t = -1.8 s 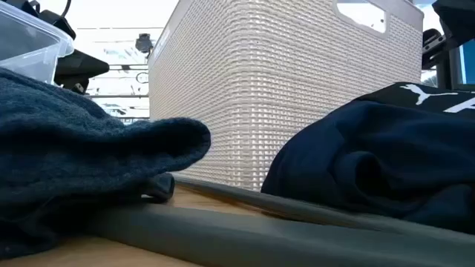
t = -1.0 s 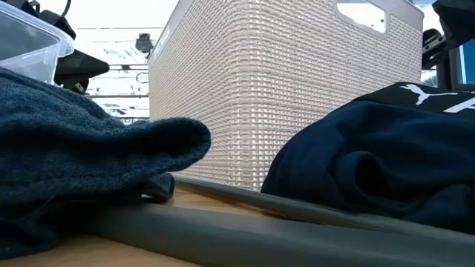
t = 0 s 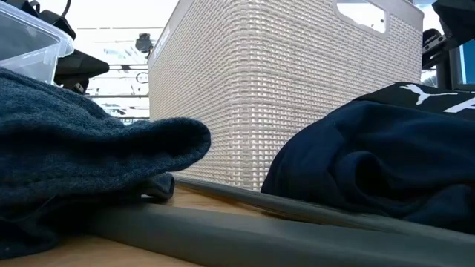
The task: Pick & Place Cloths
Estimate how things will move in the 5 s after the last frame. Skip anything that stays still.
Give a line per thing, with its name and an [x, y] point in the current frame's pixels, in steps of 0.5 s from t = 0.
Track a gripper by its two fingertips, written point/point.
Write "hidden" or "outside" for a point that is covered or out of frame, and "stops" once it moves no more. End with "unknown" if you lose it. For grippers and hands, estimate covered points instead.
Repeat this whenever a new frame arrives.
robot's left gripper: [108, 67]/[107, 66] [108, 67]/[107, 66] [108, 67]/[107, 66] [108, 11]/[107, 9] outside outside outside outside outside outside outside
robot's right gripper: [425, 1]/[425, 1] outside outside outside outside stops

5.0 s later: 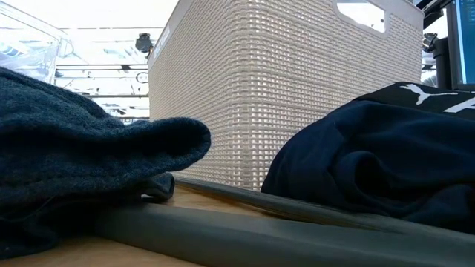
dark blue denim garment: [78, 157] [78, 157] [78, 157] [78, 157] [78, 157] [78, 158] [78, 162] [80, 165] [80, 154] [57, 115] hidden
robot's left gripper: outside outside [59, 42]/[54, 36] [56, 77]/outside [70, 69]/outside [83, 111]/[7, 100] [92, 148]/[25, 152] [59, 154]/[55, 154] [94, 51]/[92, 51] outside outside

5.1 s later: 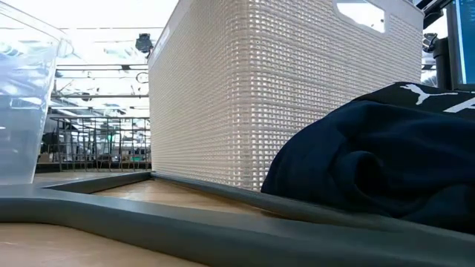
dark blue denim garment: hidden hidden hidden hidden [151, 1] [156, 23] [142, 56] [152, 99] [139, 127] [127, 139] [124, 144]
robot's left gripper: outside outside outside outside outside outside [153, 19]/[153, 19] [159, 62]/[159, 62] [145, 95]/[145, 95] [137, 111]/[137, 111] [139, 121]/[139, 121]

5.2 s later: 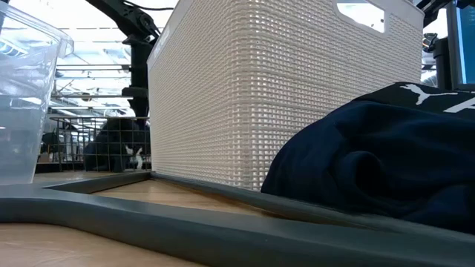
robot's left gripper: [142, 121]/[141, 122] [145, 101]/[143, 105] [158, 47]/[161, 44] outside outside outside outside outside outside outside outside
robot's right gripper: outside outside outside outside outside outside outside [374, 1]/[374, 1] [370, 5]/[370, 5] [364, 24]/[364, 24] [384, 58]/[384, 58]

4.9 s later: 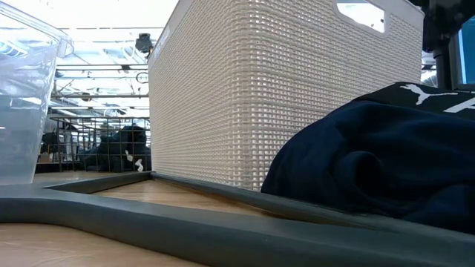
robot's right gripper: [383, 53]/[384, 53] [379, 78]/[379, 78] [353, 97]/[359, 99] [353, 114]/[368, 116] [348, 130]/[363, 131] [351, 139]/[364, 140] [356, 140]/[358, 140] [354, 128]/[354, 128] [350, 85]/[350, 86] [329, 36]/[329, 36] outside

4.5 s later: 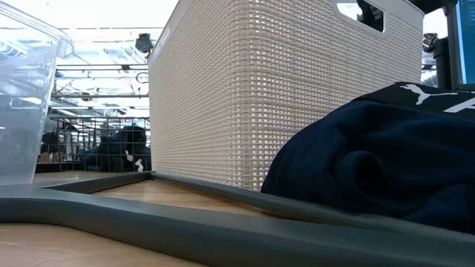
robot's right gripper: [331, 39]/[331, 39] outside outside outside outside outside outside outside outside outside outside

